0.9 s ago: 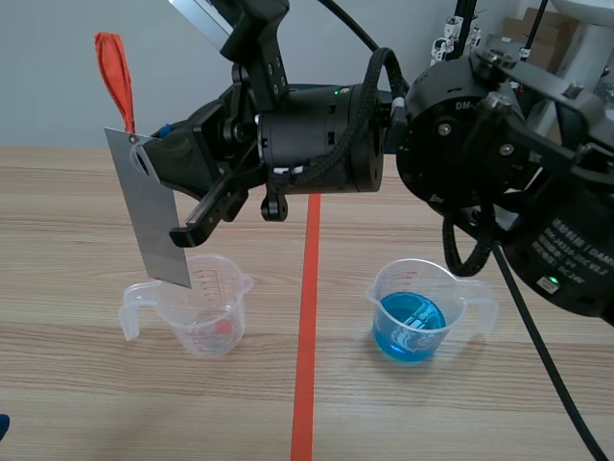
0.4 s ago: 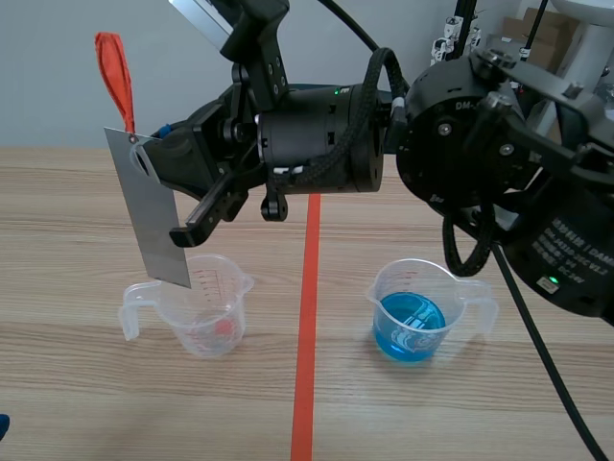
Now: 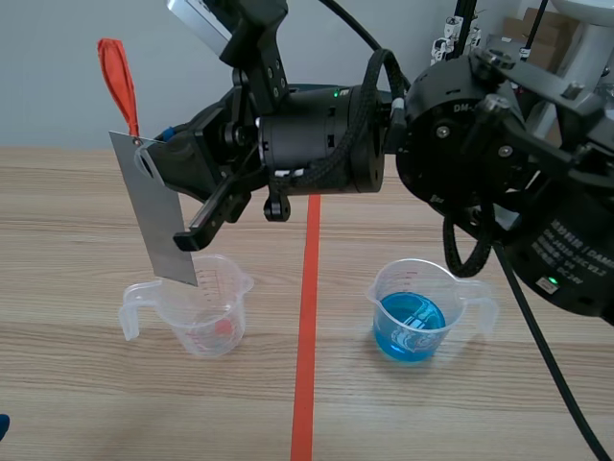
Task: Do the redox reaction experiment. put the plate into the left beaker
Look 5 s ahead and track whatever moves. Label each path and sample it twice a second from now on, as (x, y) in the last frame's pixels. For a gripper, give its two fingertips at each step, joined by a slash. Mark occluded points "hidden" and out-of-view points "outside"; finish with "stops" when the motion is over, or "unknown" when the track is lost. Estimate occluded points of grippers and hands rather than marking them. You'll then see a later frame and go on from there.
metal plate with red loop: (155, 208) (166, 213) (185, 220) (204, 228) (218, 232) (199, 256) (208, 278) (202, 278) (190, 298) stops
robot's right gripper: (151, 155)/(151, 154) (159, 160)/(160, 160) (185, 173)/(185, 172) (206, 181)/(207, 180) (221, 190)/(222, 190) (199, 215)/(200, 214) (208, 244)/(209, 244) (201, 245)/(205, 240) (172, 268)/(231, 210) stops

